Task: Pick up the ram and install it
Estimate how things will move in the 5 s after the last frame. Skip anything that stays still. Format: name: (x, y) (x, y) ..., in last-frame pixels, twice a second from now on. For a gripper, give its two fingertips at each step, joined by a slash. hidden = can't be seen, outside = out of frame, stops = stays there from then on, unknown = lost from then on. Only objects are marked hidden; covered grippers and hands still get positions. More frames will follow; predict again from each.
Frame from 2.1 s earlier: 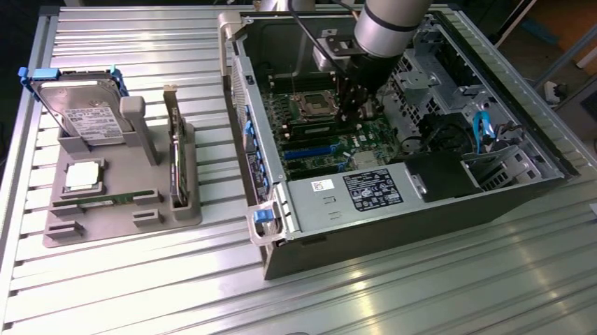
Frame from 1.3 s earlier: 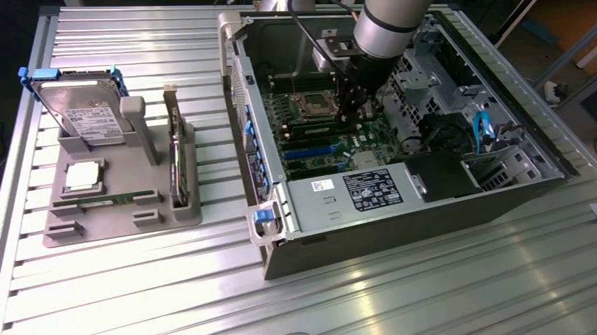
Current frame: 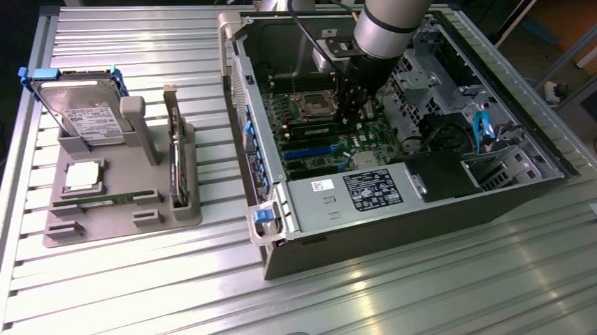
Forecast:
gripper: (340, 119)/(343, 126) (340, 119)/(343, 126) (341, 118)/(343, 125) (341, 117)/(344, 124) (342, 115)/(345, 122) (345, 110)/(348, 117) (347, 105)/(350, 112) (349, 100)/(352, 107) (350, 97)/(354, 104) (352, 93)/(355, 100) (354, 88)/(358, 95)

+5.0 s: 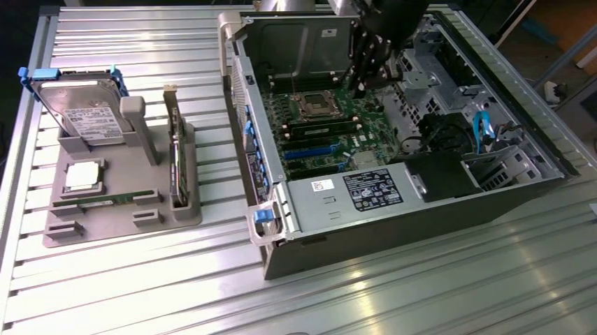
gripper: (354, 88)/(358, 95) (356, 83)/(360, 90) (357, 82)/(360, 89) (357, 82)/(360, 89) (357, 82)/(360, 89) (358, 85)/(359, 85) (359, 85)/(359, 85) (367, 84)/(368, 84) (376, 83)/(376, 84) stops

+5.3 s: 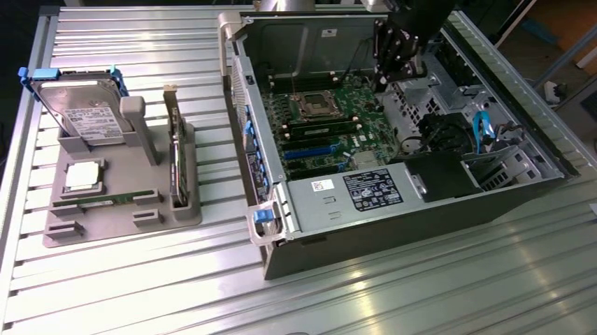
gripper: (378, 87)/(378, 87) (377, 90)/(377, 91) (376, 93)/(376, 93) (374, 96)/(374, 96) (373, 98)/(373, 99) (372, 101)/(372, 101) (370, 104)/(370, 104) (369, 107)/(369, 107) (367, 110)/(367, 110) (366, 113)/(366, 113) (365, 115)/(365, 115)

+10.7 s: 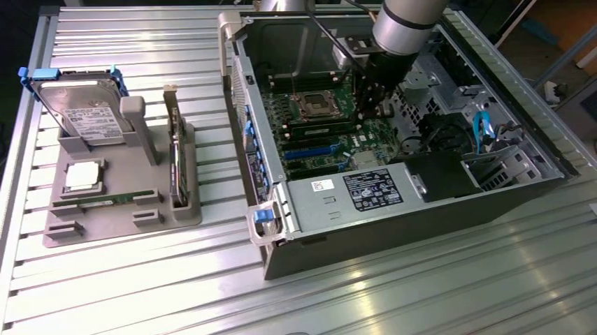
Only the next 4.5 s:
gripper: (358, 120)/(358, 121) (358, 121)/(358, 121) (358, 121)/(358, 121) (359, 119)/(359, 119) (360, 115)/(361, 116) (360, 115)/(361, 115) (360, 115)/(360, 116) (352, 117)/(352, 117) (343, 118)/(343, 118) (330, 120)/(330, 121)

